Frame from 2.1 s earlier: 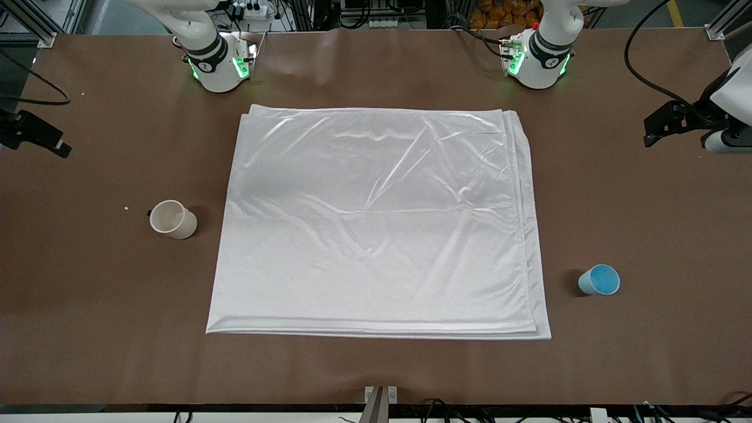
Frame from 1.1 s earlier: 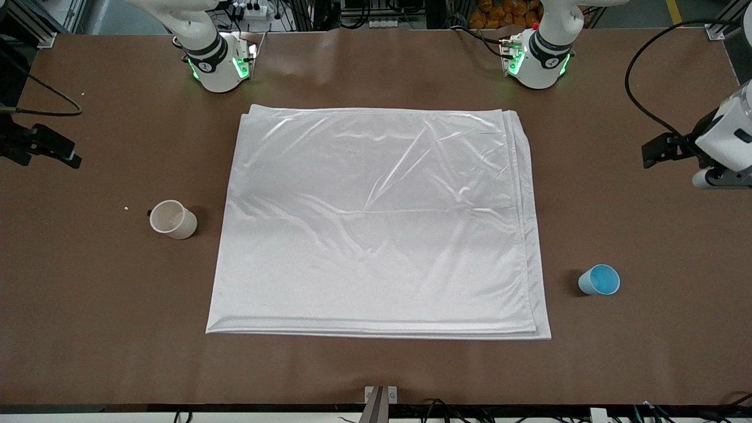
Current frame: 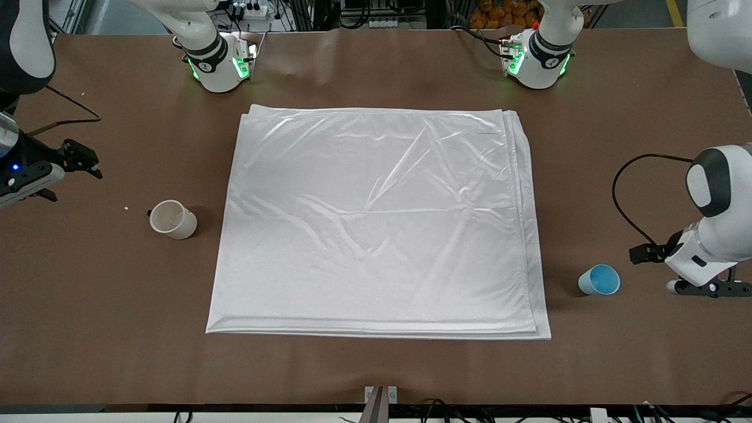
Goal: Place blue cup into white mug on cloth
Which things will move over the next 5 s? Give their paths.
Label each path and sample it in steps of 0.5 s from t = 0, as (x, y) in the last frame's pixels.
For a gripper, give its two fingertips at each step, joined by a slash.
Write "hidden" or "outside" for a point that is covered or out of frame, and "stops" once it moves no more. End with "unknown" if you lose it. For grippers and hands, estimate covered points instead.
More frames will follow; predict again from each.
blue cup: (599, 280) (599, 280) (599, 280) (598, 280) (596, 281) (597, 284) (604, 287) (612, 288) (615, 285) (610, 283) (598, 283)
robot's left gripper: (636, 261)/(678, 262) (616, 276)/(654, 277) (604, 282)/(640, 283) (599, 285)/(624, 286) (605, 286)/(606, 286) (605, 286)/(606, 286) (611, 289)/(612, 289) (622, 293)/(624, 293) (629, 286)/(631, 286) (619, 286)/(621, 286) (608, 286)/(610, 285)
robot's right gripper: (56, 196)/(98, 176) (78, 212)/(104, 181) (103, 220)/(121, 188) (123, 222)/(138, 191) (129, 232)/(142, 202) (139, 232)/(152, 205) (143, 233)/(153, 208) (148, 229)/(153, 215) (150, 228)/(154, 216) (156, 226)/(158, 221) (164, 227)/(166, 221)

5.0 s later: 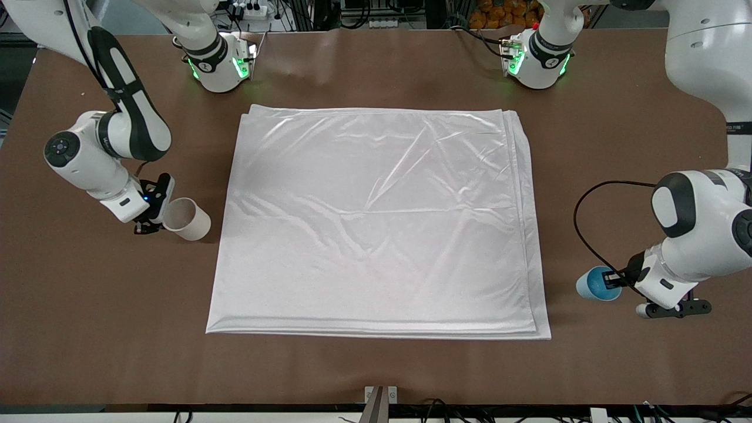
white mug: (186, 220) (227, 220) (263, 216) (310, 216) (356, 215) (357, 220) stops
blue cup: (598, 283) (593, 281) (571, 281) (537, 270) (503, 258) (455, 239) (413, 218) (387, 206) (370, 207) (361, 211) (357, 214)
robot's left gripper: (608, 286)/(610, 285) (604, 282)/(606, 282) (580, 281)/(581, 281) (559, 273)/(560, 272) (511, 258)/(513, 258) (461, 238)/(463, 237) (422, 216)/(424, 215) (403, 202)/(404, 202) (383, 204)/(384, 204) (369, 207)/(371, 207) (366, 209)/(367, 209)
robot's right gripper: (164, 227)/(166, 221) (206, 228)/(208, 221) (233, 219)/(235, 212) (290, 217)/(291, 211) (328, 220)/(329, 214) (331, 225)/(333, 216) (329, 234)/(333, 217) (295, 228)/(306, 206) (238, 218)/(257, 194) (156, 203)/(194, 174) (80, 185)/(129, 160)

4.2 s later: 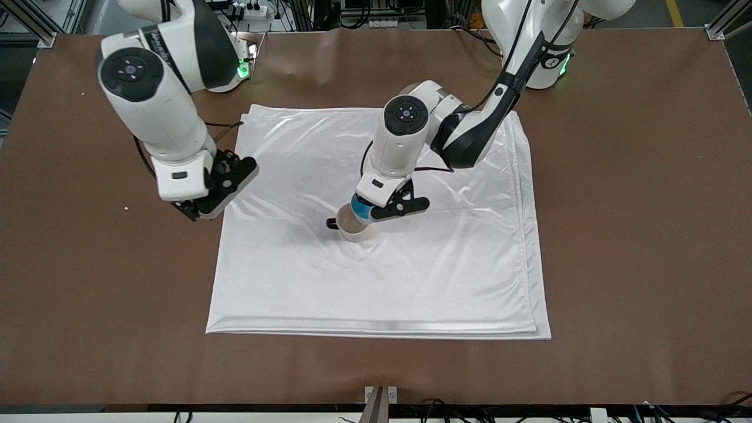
blue cup: (363, 209) (360, 212) (356, 215) stops
robot's left gripper: (378, 206)/(379, 206) (367, 206)/(368, 206) (365, 212)/(366, 212) (364, 216)/(366, 216) (353, 218)/(374, 214) (384, 252)/(416, 243) (453, 275)/(486, 267) (537, 259)/(574, 254) (570, 208)/(610, 204) (582, 171)/(622, 168) (620, 158)/(662, 154)
robot's right gripper: (210, 216)/(234, 191) (119, 191)/(162, 163) (62, 173)/(115, 153) (35, 152)/(89, 145) (24, 143)/(76, 143) (23, 138)/(74, 141) (19, 139)/(69, 143) (16, 140)/(65, 144) (21, 145)/(69, 149) stops

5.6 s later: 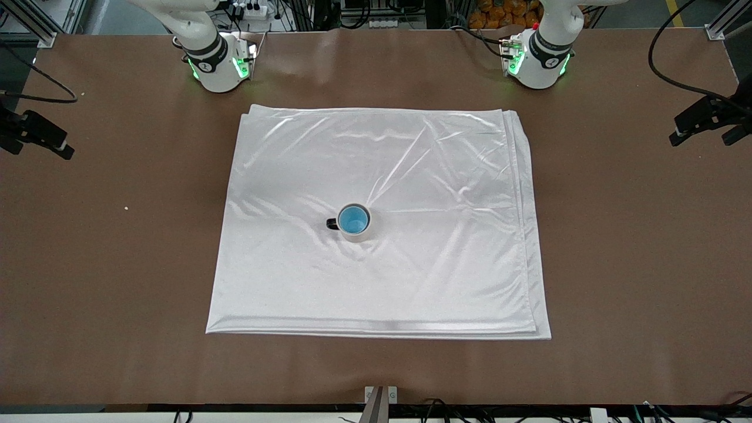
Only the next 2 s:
robot's left gripper: (673, 143)/(721, 142) (666, 131)/(715, 133) stops

